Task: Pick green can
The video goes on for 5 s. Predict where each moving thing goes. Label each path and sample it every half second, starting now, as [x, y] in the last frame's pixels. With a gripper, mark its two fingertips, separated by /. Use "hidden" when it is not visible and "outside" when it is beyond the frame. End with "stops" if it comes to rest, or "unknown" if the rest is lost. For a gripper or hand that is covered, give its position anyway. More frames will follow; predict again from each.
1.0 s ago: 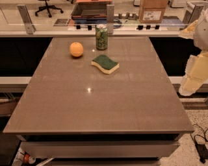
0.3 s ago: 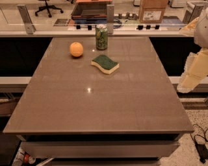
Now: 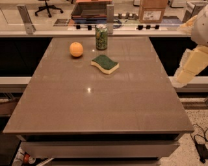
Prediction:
robot gripper with yellow fingers: [176, 85]/[178, 29] [162, 77]/[173, 27] [150, 70]/[166, 27] [142, 62]/[158, 27] [137, 54]/[151, 26] [131, 46]/[145, 25] [124, 41]/[136, 25] [116, 39]/[127, 25] [110, 39]/[120, 26] [103, 37]/[113, 26] [97, 36]/[107, 26]

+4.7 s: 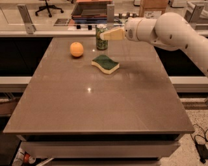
green soda can: [101, 37] [101, 37] [101, 37] [101, 37] [101, 37] [100, 38] [98, 38] [97, 38] [97, 37] [97, 33] [97, 25]
robot gripper with yellow fingers: [101, 36]/[111, 26] [95, 35]/[105, 26] [91, 35]/[101, 26] [88, 35]/[98, 27] [88, 37]/[98, 29] [91, 34]/[96, 30] [91, 33]/[94, 30] [91, 33]/[94, 31] [90, 32]/[93, 30] [89, 28]/[92, 26] [89, 20]/[92, 17]

